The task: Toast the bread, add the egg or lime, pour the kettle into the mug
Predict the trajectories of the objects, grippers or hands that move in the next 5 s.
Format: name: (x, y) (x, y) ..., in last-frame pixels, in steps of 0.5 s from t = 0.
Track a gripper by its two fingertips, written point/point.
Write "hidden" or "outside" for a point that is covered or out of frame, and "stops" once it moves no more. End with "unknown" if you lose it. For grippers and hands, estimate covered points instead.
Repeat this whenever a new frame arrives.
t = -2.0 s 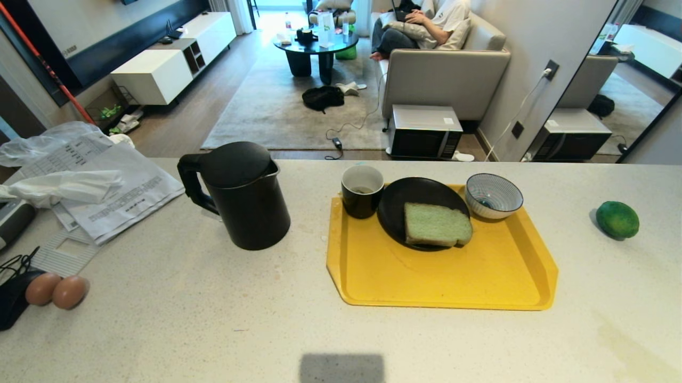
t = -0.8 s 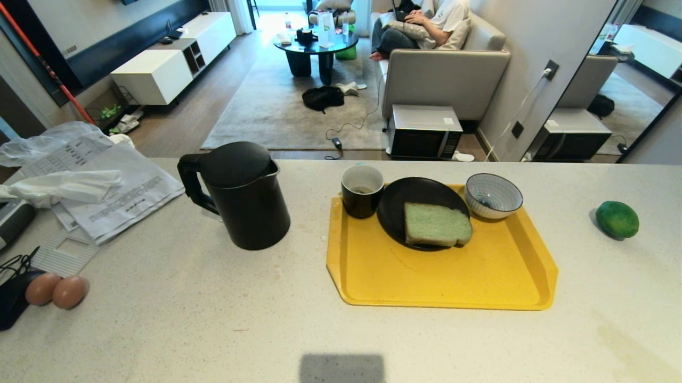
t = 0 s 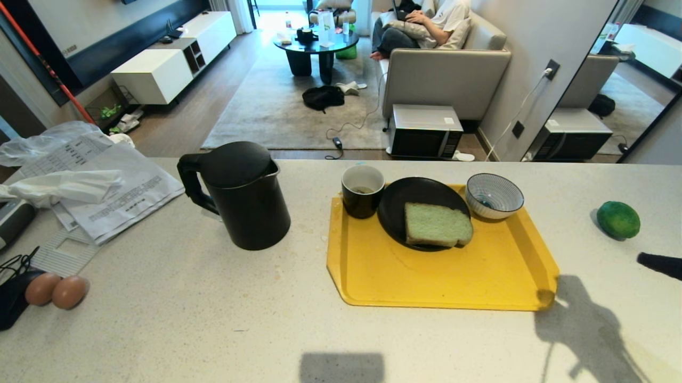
robot's right gripper: (641, 254)/(641, 254) (574, 253)/(593, 266) (522, 242)/(544, 265) (477, 249)/(515, 272) (461, 240)/(499, 265) (450, 231)/(488, 257) (443, 224)/(479, 249) (447, 222)/(482, 247) (445, 221)/(480, 246) (443, 219)/(478, 245) (443, 214)/(477, 240)

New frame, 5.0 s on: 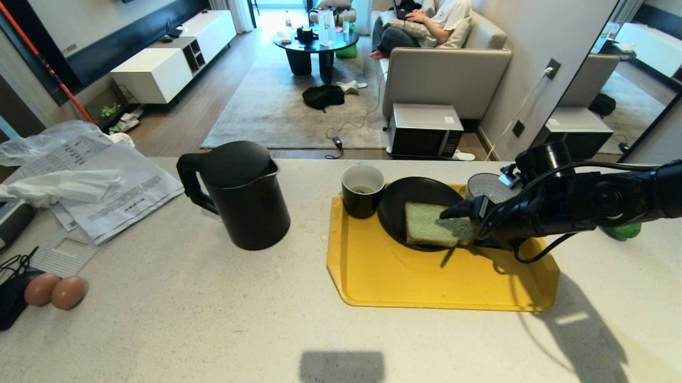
green bread slice: (438, 224) (438, 224) (436, 223) (439, 220) (468, 208) (515, 180) (585, 151) (643, 153) (670, 173) (676, 176) (679, 179)
robot's right gripper: (443, 214)/(477, 240) (442, 214)/(477, 240) (452, 221)/(468, 233) (467, 224)/(468, 225) (495, 196)/(496, 197) (553, 168)/(554, 169) (632, 132)/(634, 132) outside outside outside outside

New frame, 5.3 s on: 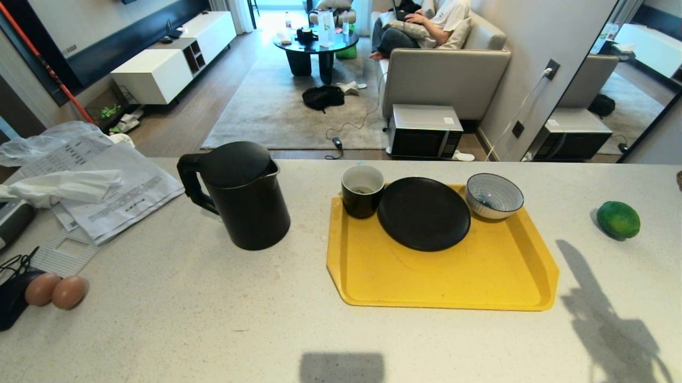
green bread slice: (680, 181) (679, 185) (676, 200) (671, 214) (663, 225) (658, 231) (658, 230) (656, 236) (654, 240) stops

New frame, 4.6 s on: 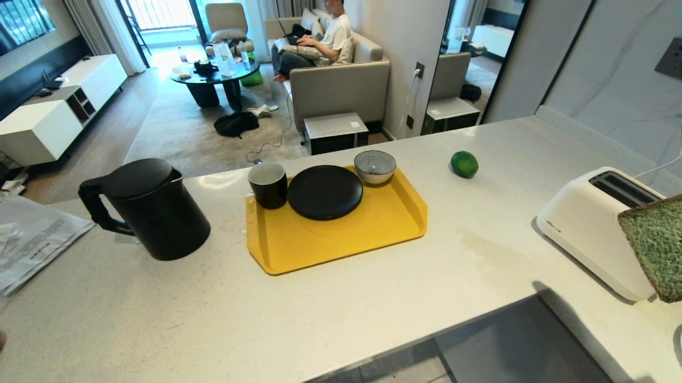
green bread slice: (658, 245) (654, 243) (653, 248) (651, 250) (650, 255) (650, 256) (652, 253) (652, 249) stops

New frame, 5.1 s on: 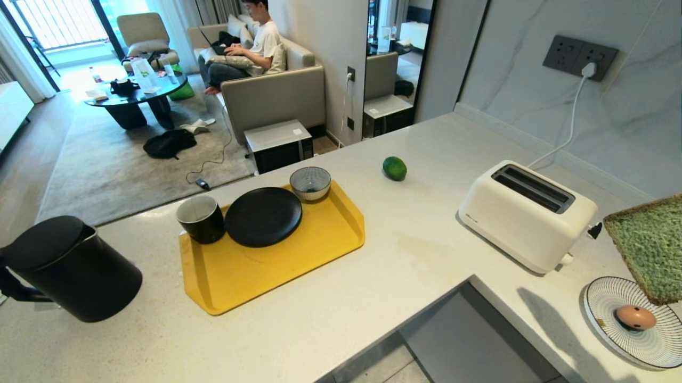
green bread slice: (651, 245) (650, 244) (654, 210) (650, 172) (635, 171) (613, 162) (598, 174) (591, 184) (590, 189) (593, 191) (597, 194)
robot's right gripper: outside outside outside outside outside (656, 145)/(657, 145) (628, 159)/(629, 158) (626, 176)/(627, 175) (631, 185)/(632, 185) (634, 184)/(635, 183) (638, 188)/(639, 187)

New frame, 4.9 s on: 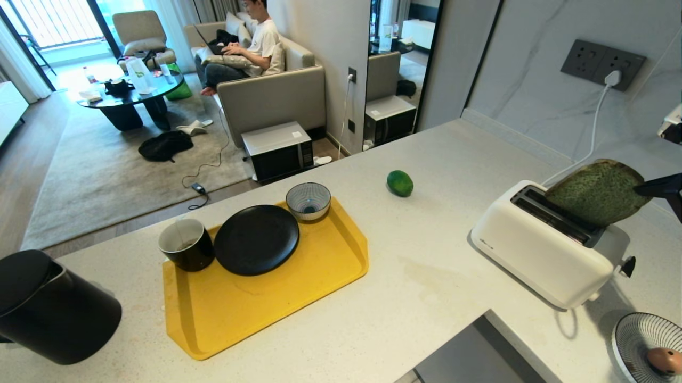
green bread slice: (598, 194) (592, 196) (587, 192) (591, 189) (594, 184) (592, 191) (590, 199) (585, 203) (575, 207) (568, 209) (568, 209)
robot's right gripper: (638, 187)/(638, 187) (629, 184)/(630, 183) (624, 179)/(625, 178) (628, 176)/(629, 175) (632, 171)/(632, 170) (629, 183)/(630, 182) (629, 192)/(630, 191) (623, 197)/(623, 197) (619, 201)/(623, 196) (611, 213)/(632, 185) (615, 202)/(652, 178)

